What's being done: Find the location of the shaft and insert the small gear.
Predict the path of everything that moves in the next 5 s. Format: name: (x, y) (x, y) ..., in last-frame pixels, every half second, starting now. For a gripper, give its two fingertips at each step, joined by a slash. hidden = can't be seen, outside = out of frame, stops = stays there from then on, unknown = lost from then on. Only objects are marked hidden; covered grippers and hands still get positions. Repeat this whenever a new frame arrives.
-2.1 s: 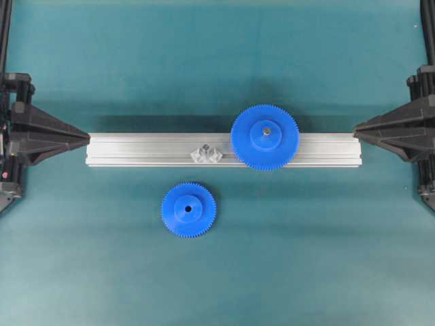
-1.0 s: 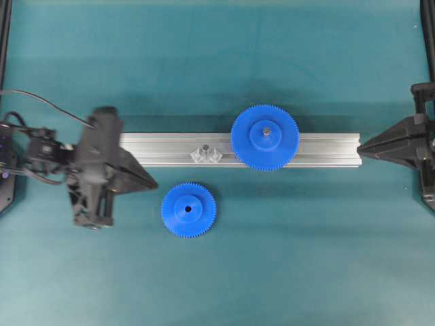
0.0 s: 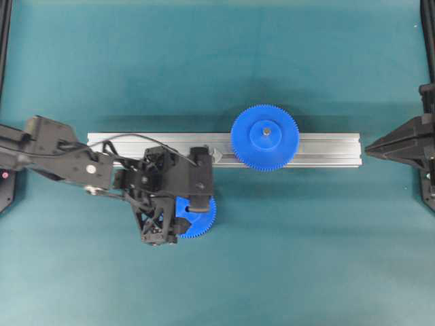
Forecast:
small blue gear: (188, 210) (188, 210) (188, 210) (188, 210) (186, 210) (189, 189) (195, 169) (201, 153) (207, 153) (212, 152) (209, 150)
robot's left gripper: (201, 188)/(198, 232) (200, 189)/(197, 232) (202, 191)/(200, 233) (196, 193)/(194, 230) (196, 197)/(194, 228) (203, 176)/(201, 209) (210, 146)/(207, 180) (216, 136)/(213, 170) (215, 133)/(212, 166) (200, 130)/(198, 162) (196, 129)/(194, 161)

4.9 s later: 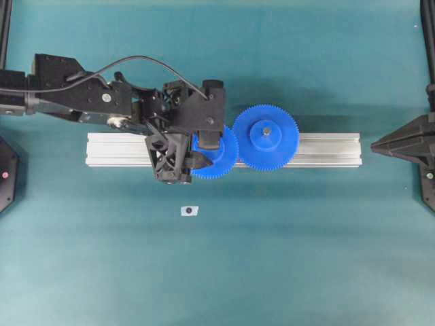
robot's left gripper: (197, 130)/(194, 162) (193, 125)/(192, 157) (196, 124)/(195, 156) (204, 114)/(203, 158) (205, 118)/(205, 166) (197, 135)/(194, 188) (173, 133)/(168, 187) (166, 133)/(161, 187) stops

